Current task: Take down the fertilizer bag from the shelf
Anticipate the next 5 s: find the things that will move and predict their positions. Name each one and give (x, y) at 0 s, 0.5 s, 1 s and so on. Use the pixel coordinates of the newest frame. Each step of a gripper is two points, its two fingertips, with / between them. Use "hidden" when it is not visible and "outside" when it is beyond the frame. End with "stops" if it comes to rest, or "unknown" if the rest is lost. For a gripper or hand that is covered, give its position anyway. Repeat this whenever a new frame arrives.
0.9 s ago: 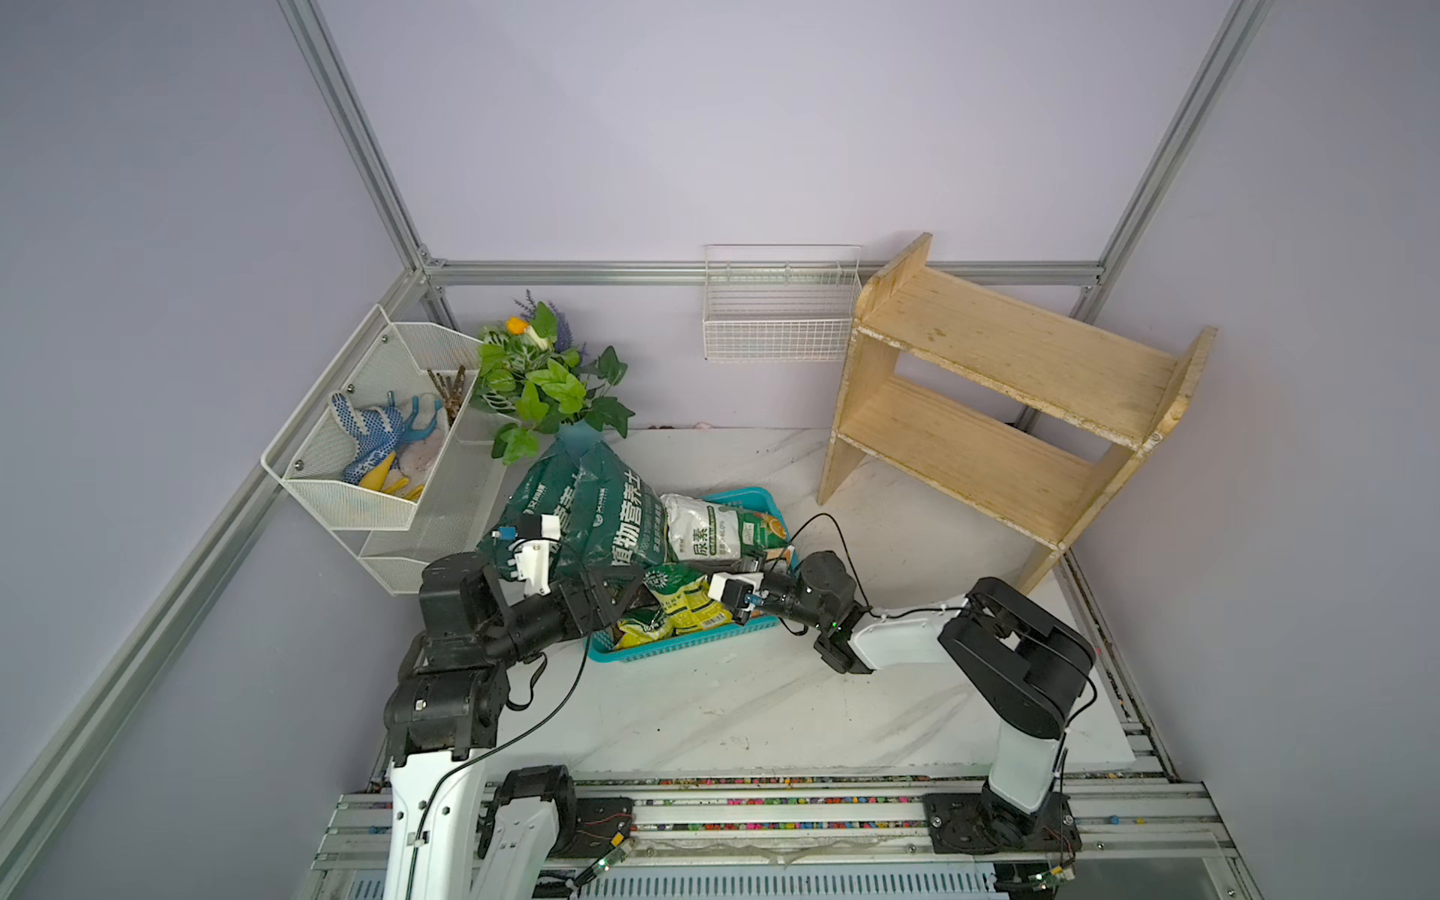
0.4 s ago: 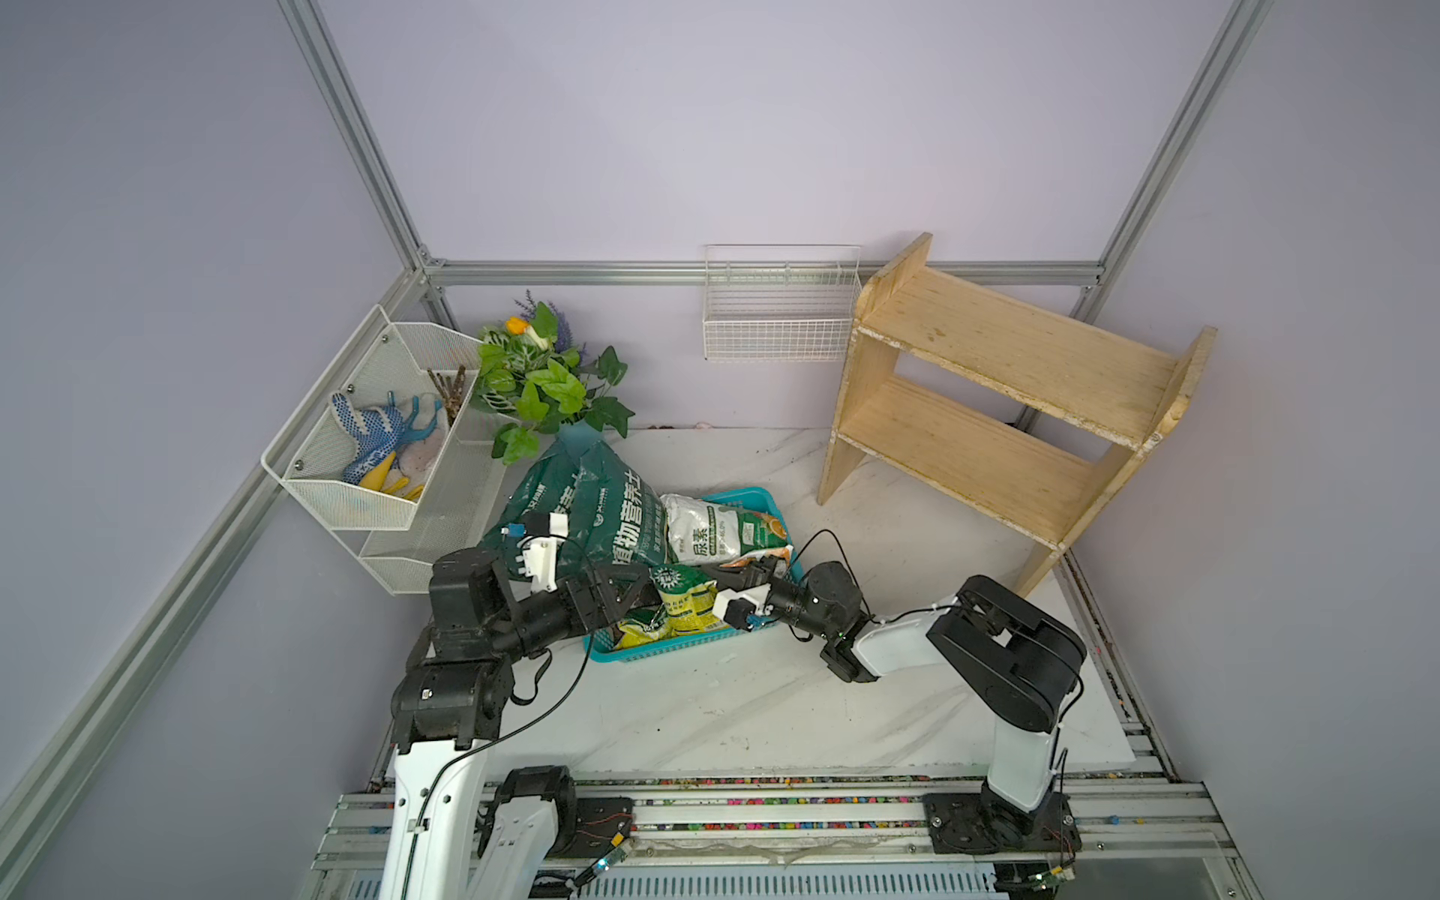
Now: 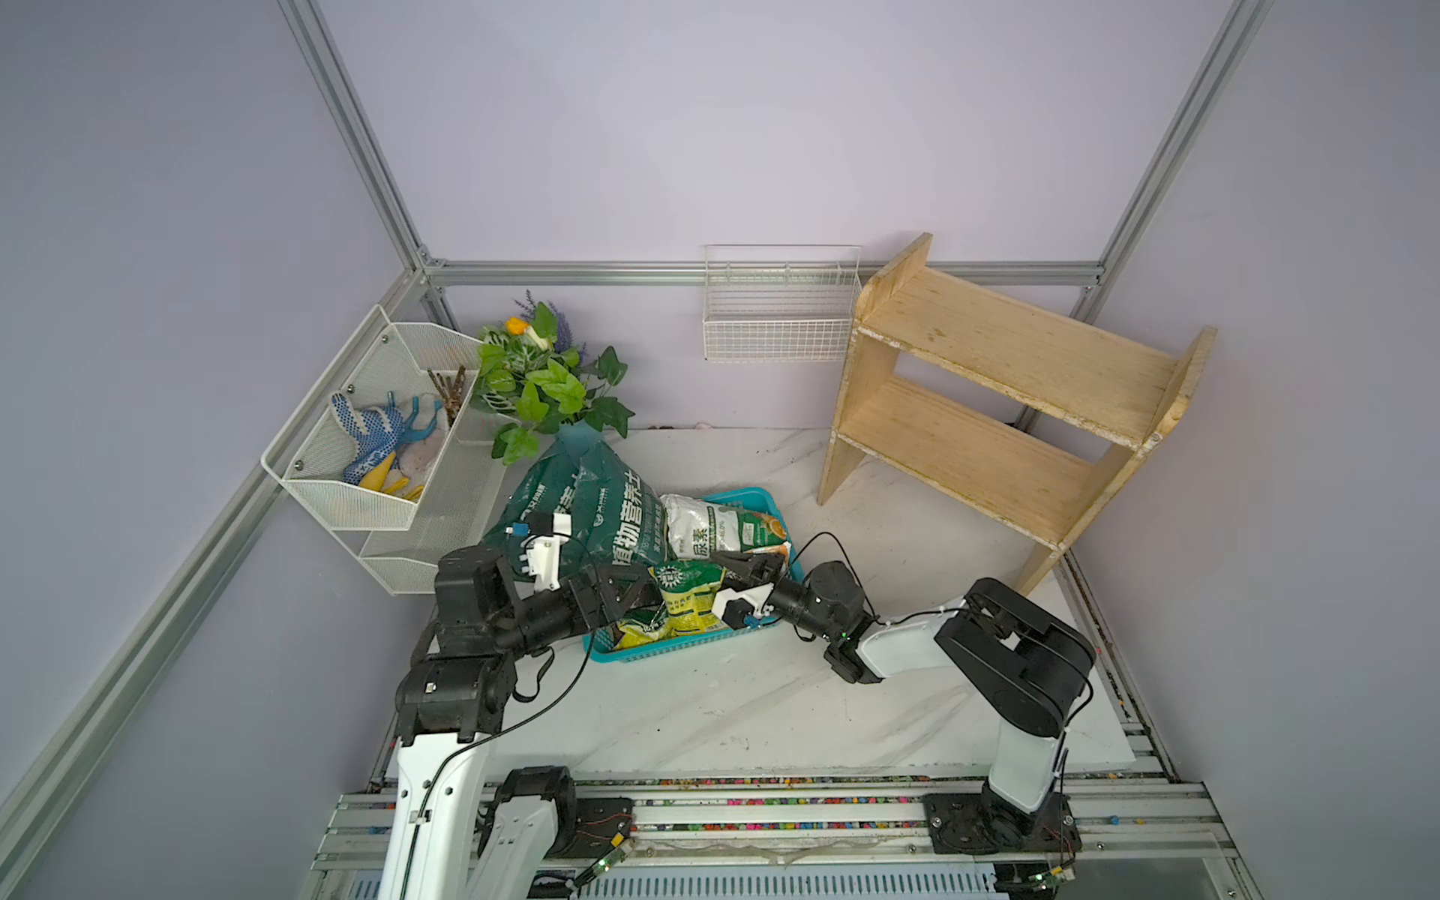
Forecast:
robot's left gripper: (618, 583)/(647, 572) (620, 584)/(650, 572) (609, 586)/(644, 574) (590, 590)/(633, 577) (589, 590)/(632, 577) (561, 589)/(609, 569) (511, 652)/(553, 606) (467, 647)/(515, 602) (505, 586)/(560, 563) (518, 579)/(574, 564) (516, 579)/(573, 564)
robot's right gripper: (706, 576)/(712, 555) (714, 534)/(722, 519) (729, 623)/(730, 621) (724, 629)/(724, 627) (712, 611)/(713, 610) (745, 612)/(753, 597) (841, 554)/(885, 535) (903, 559)/(959, 556) (920, 544)/(975, 548) (917, 542)/(973, 544) (932, 550)/(989, 558)

